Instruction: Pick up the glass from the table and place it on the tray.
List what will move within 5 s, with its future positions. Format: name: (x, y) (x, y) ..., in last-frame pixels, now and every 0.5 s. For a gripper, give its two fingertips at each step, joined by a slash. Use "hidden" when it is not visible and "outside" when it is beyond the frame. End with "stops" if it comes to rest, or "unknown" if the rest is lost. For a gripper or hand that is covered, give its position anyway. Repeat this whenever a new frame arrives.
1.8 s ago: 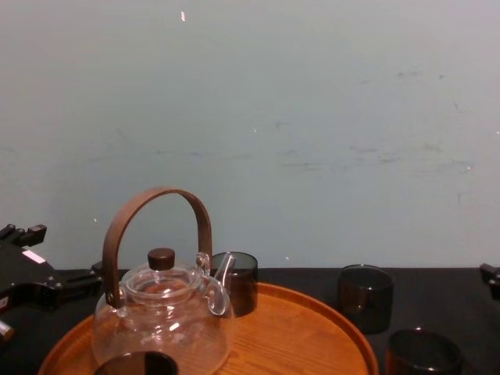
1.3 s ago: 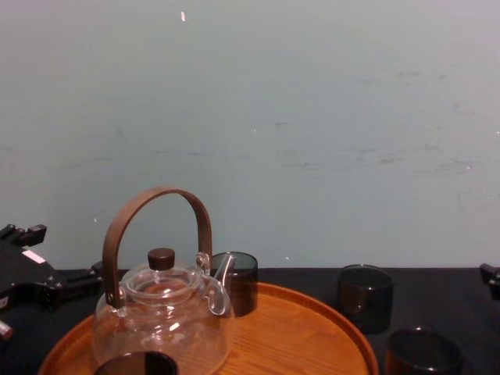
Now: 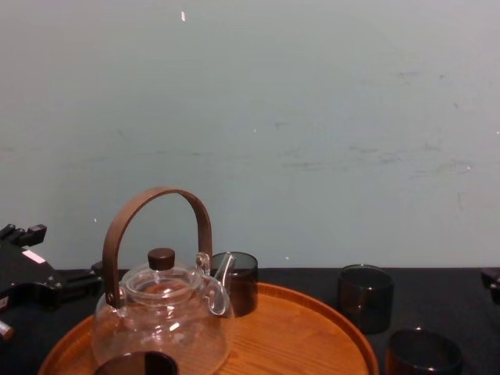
right gripper: (483, 277)/(498, 258) outside outside outside (453, 373)/(480, 360) (432, 373)/(461, 356) (411, 373)/(444, 349) (396, 373)/(439, 342) (393, 373)/(433, 347) (392, 373)/(428, 352) (392, 373)/(427, 352)

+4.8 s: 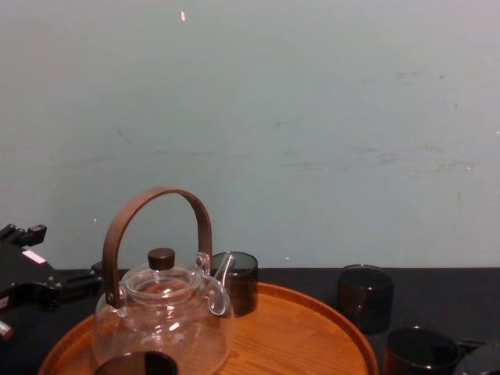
smoky glass cup: (420, 362) (420, 362) (414, 338) (408, 315) (389, 297) (351, 288) (318, 282) (297, 291) (289, 307) (287, 321) (289, 326)
right gripper: (392, 373)/(427, 352) (392, 373)/(427, 352) (386, 349)/(423, 324) (380, 324)/(418, 297) (361, 304)/(400, 277) (323, 294)/(364, 269) (291, 291)/(334, 263) (268, 301)/(311, 271) (261, 320)/(304, 287) (260, 335)/(302, 300) (262, 339)/(303, 304)

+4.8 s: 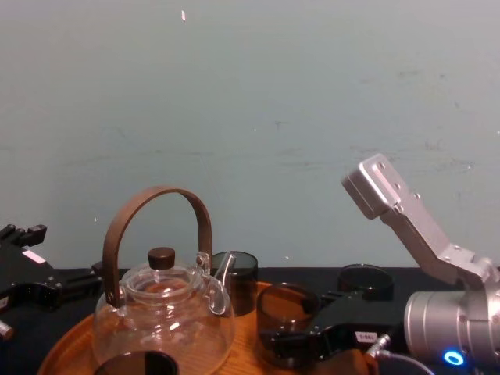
right gripper: (261, 338)/(302, 303) (262, 341)/(304, 305) (261, 341)/(305, 304) (263, 340)/(309, 302) (293, 340)/(335, 300) (348, 338)/(388, 299) (395, 312)/(440, 284) (382, 295)/(430, 274) (362, 295)/(408, 275) (347, 294)/(391, 275) (352, 294)/(395, 276)

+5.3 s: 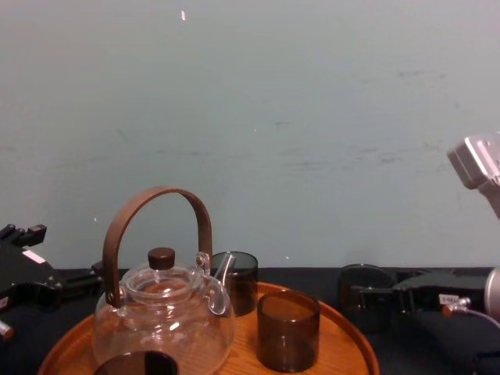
smoky glass cup: (365, 298) (365, 298) (365, 298) (364, 298) (364, 298) (363, 298) (363, 298) (373, 287) (382, 307) (390, 328) (398, 348)
right gripper: (352, 295)/(395, 277) (344, 297)/(383, 280) (340, 295)/(377, 279) (338, 295)/(373, 278) (337, 295)/(370, 279) (337, 295)/(368, 279) (337, 295)/(368, 279) (347, 284)/(388, 266) (355, 310)/(392, 284) (363, 337)/(396, 302) (371, 364)/(400, 320)

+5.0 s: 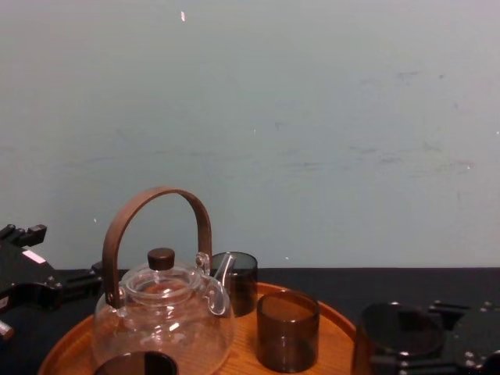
smoky glass cup: (398, 348) (329, 347) (284, 348) (266, 351) (260, 357) (259, 364) (259, 366) (255, 370) stops
right gripper: (371, 364)/(400, 320) (299, 367)/(334, 319) (252, 366)/(290, 318) (232, 370)/(272, 324) (227, 373)/(268, 333) (226, 373)/(266, 342) (226, 373)/(267, 343) (230, 373)/(275, 338) (271, 373)/(313, 336) (340, 363)/(377, 327) (379, 304)/(424, 279)

